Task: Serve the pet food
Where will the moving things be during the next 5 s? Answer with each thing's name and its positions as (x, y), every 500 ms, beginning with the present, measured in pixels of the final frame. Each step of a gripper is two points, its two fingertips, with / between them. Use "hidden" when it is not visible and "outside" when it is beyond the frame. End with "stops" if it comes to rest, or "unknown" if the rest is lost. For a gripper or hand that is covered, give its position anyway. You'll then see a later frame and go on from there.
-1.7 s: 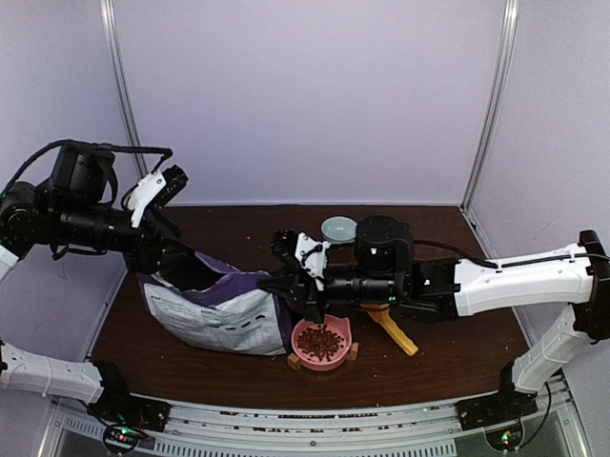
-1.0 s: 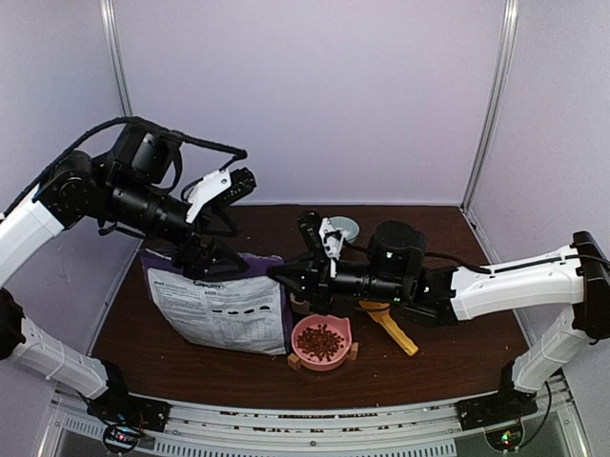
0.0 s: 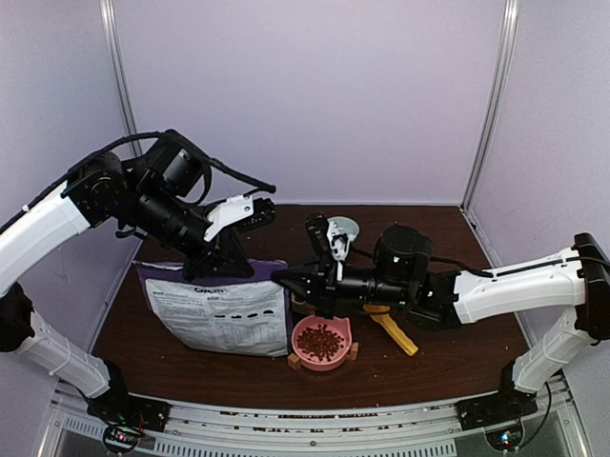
purple and white pet food bag: (220, 305) (220, 305) (219, 306) (218, 307) (218, 308) (220, 306) (221, 304) (223, 302) (225, 300) (228, 298) (231, 295)
robot's left gripper: (251, 274)/(251, 274) (249, 274)/(249, 275) (249, 274)/(249, 274) (250, 265)/(250, 275) (260, 266)/(261, 278) (261, 269)/(261, 274) (255, 271)/(255, 272) (244, 268)/(244, 269) (233, 267)/(233, 267) (221, 262)/(221, 262) (213, 257)/(213, 257)
robot's right gripper: (274, 273)/(274, 272) (268, 265)/(270, 261) (266, 270)/(268, 264) (267, 268)/(267, 268) (267, 268)/(267, 268) (269, 266)/(269, 266) (271, 264)/(271, 264) (273, 262)/(273, 262) stops

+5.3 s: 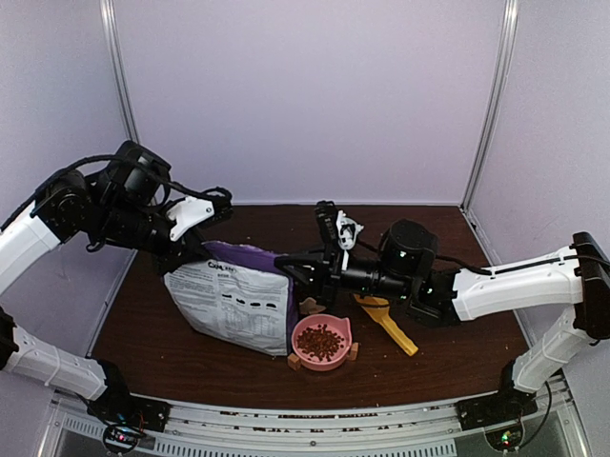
purple and white pet food bag: (233, 294) (235, 293) (237, 292) (239, 292) (239, 289) (237, 293) (230, 303) (228, 305) (232, 304) stops
robot's left gripper: (206, 250)/(207, 255) (198, 248)/(198, 249) (188, 242)/(189, 243) (182, 239)/(182, 239) (177, 234)/(178, 236) (144, 213)/(154, 221) (119, 229)/(141, 225) (147, 255)/(163, 244) (160, 245)/(165, 240) (148, 235)/(164, 228) (204, 210)/(214, 234)
robot's right gripper: (277, 260)/(277, 260) (278, 259)/(278, 259) (279, 259)/(279, 259) (280, 259)/(280, 259) (280, 258)/(280, 258) (277, 264)/(277, 264) (255, 289)/(255, 289) (240, 304)/(240, 304) (243, 300)/(250, 287) (253, 282)/(253, 282) (270, 267)/(270, 266)

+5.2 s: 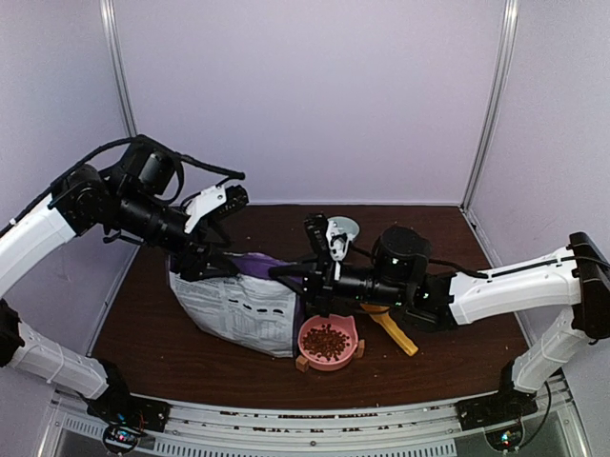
robot's left gripper: (233, 246)/(237, 273) (231, 268)/(231, 269) (215, 268)/(215, 271) (201, 262)/(201, 263) (195, 258)/(195, 258) (183, 252)/(183, 253) (178, 226)/(195, 259) (193, 176)/(210, 208) (150, 201)/(181, 196) (94, 265)/(126, 252) (115, 256)/(147, 252)
robot's right gripper: (271, 269)/(271, 269) (272, 270)/(272, 270) (274, 268)/(274, 268) (275, 266)/(275, 265) (280, 262)/(280, 262) (282, 261)/(282, 261) (278, 259)/(287, 242) (283, 219)/(298, 199) (378, 202)/(401, 204) (467, 239)/(492, 245) (475, 242)/(501, 248)

